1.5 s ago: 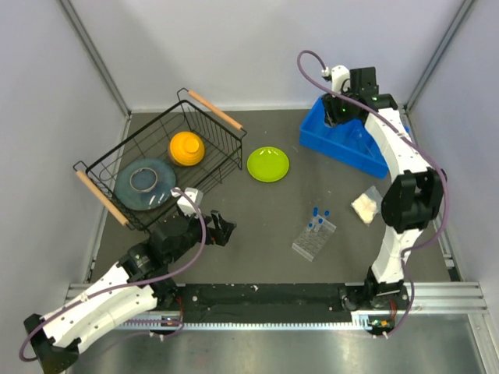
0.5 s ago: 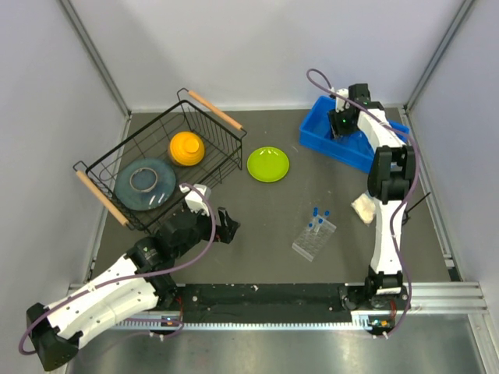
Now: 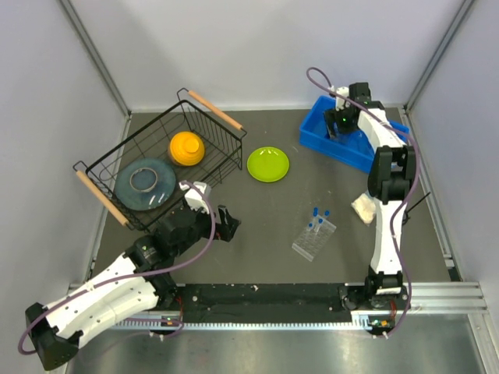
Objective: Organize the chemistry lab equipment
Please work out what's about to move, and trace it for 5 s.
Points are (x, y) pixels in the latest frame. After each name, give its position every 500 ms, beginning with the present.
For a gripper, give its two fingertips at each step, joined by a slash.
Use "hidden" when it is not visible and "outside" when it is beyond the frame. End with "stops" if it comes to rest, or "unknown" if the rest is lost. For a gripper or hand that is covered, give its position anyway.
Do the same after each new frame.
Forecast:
plastic bag with white contents: (368, 206) (368, 206) (368, 206) (368, 206) (368, 206) (368, 206) (359, 170) (334, 124) (321, 121) stops
robot's left gripper: (216, 214)/(239, 220) (217, 212)/(240, 219) (233, 212)/(252, 220) (239, 214)/(257, 224) (238, 219)/(256, 228) (239, 220)/(257, 229) (239, 217)/(257, 228) (239, 213)/(258, 224) (238, 210)/(259, 220) (234, 210)/(254, 219) (233, 215)/(252, 223)
robot's right gripper: (330, 137)/(347, 131) (338, 117)/(359, 110) (360, 144)/(388, 131) (353, 201)/(375, 187) (346, 211)/(366, 197) (359, 206)/(359, 205) (356, 170)/(356, 170) (325, 108)/(326, 107) (310, 121)/(322, 109) (329, 121)/(351, 104) (387, 179)/(419, 173)

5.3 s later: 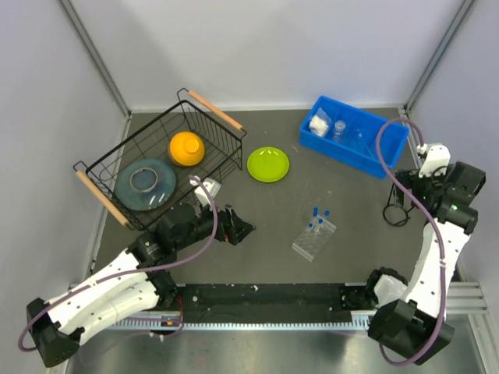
black wire tripod stand: (399, 208) (399, 208) (399, 208) (398, 209) (406, 198) (399, 155) (393, 135) (391, 138) stops
robot's left gripper: (236, 217)/(255, 226) (242, 217)/(261, 225) (245, 217)/(264, 225) (246, 218)/(265, 225) (246, 217)/(264, 225) (244, 218)/(262, 228) (244, 221)/(261, 231) (247, 224)/(265, 234) (248, 224)/(266, 234) (250, 223)/(265, 237) (225, 200)/(248, 212)
robot's right gripper: (397, 192)/(429, 189) (388, 207)/(413, 203) (385, 198)/(398, 195) (389, 194)/(389, 194) (396, 184)/(396, 184) (397, 126)/(397, 126) (384, 120)/(384, 120) (381, 121)/(381, 121) (374, 126)/(389, 122) (373, 120)/(393, 112) (366, 159)/(395, 151)

